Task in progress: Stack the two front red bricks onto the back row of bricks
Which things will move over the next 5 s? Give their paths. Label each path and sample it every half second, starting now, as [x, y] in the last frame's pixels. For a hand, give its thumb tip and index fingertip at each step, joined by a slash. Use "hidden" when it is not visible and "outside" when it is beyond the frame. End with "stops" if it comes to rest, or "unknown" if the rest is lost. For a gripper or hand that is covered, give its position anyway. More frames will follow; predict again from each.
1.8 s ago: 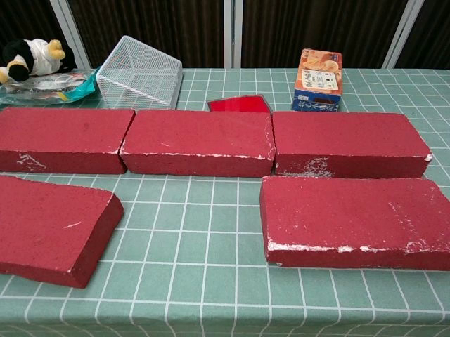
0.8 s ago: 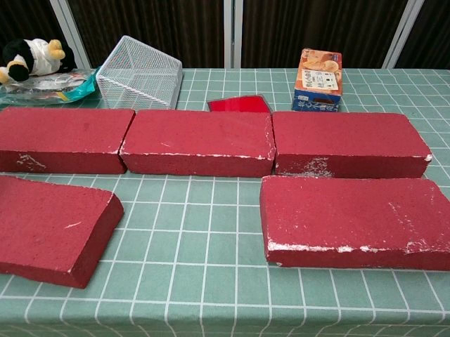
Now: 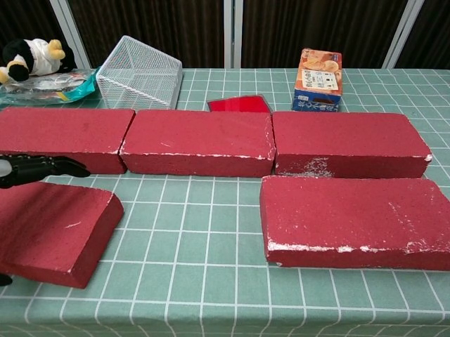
red brick: [49, 229] [49, 228] [49, 226] [49, 205] [58, 139] [74, 117] [85, 117] [93, 118] [97, 119] [100, 120] [101, 120]
left robot hand: [10, 280]/[89, 174] [16, 274]/[88, 177] [20, 269]/[88, 179] [15, 248]/[84, 159] [34, 176]/[97, 94] [82, 142]/[124, 79] [107, 138]/[140, 83] [117, 139]/[148, 85] [122, 140]/[153, 87] [126, 142]/[155, 89] [128, 143]/[157, 89]

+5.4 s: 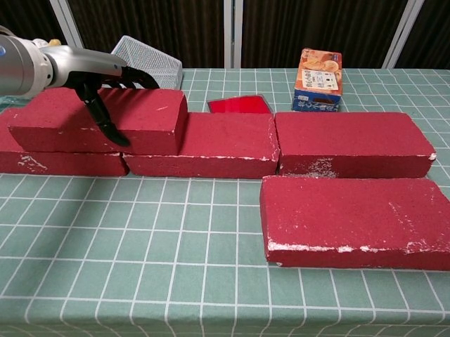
red brick with chipped white edge: [359, 223] [359, 223] [359, 223] [359, 223] [359, 223] [359, 223] [359, 223] [359, 223] [359, 217] [355, 157] [323, 100]
left robot hand: [129, 144]/[159, 89] [127, 144]/[158, 86] [124, 139]/[157, 79] [89, 112]/[125, 44] outside outside outside outside outside outside outside
right robot hand: outside outside outside outside outside [439, 256]/[376, 160] [413, 265]/[345, 172] [398, 264]/[335, 174] [397, 260]/[337, 169] [392, 201]/[334, 107] [356, 138]/[305, 56]

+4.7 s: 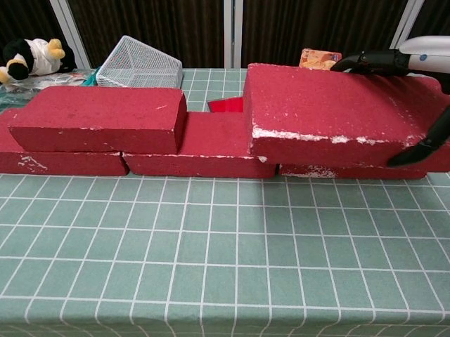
red brick with chipped white edge: [352, 119] [304, 88] [274, 105] [270, 117] [264, 120] [260, 120] [259, 120] stops
right robot hand: [389, 164]/[331, 69] [335, 121]/[287, 47] [302, 133]/[260, 69] [297, 145]/[257, 84] [289, 147]/[253, 86] [285, 146]/[250, 86] [284, 147]/[249, 87] [283, 149]/[248, 89] [281, 151]/[246, 90] stops

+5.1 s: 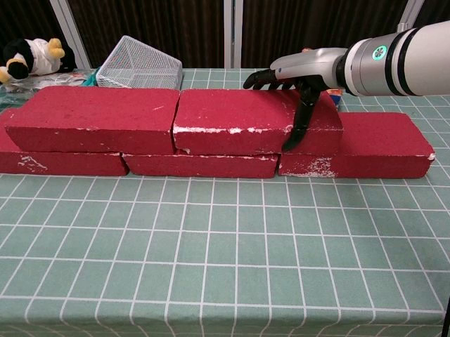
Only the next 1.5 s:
right robot hand: [284, 149]/[245, 87] [292, 144]/[251, 79] [328, 124]/[283, 44] outside

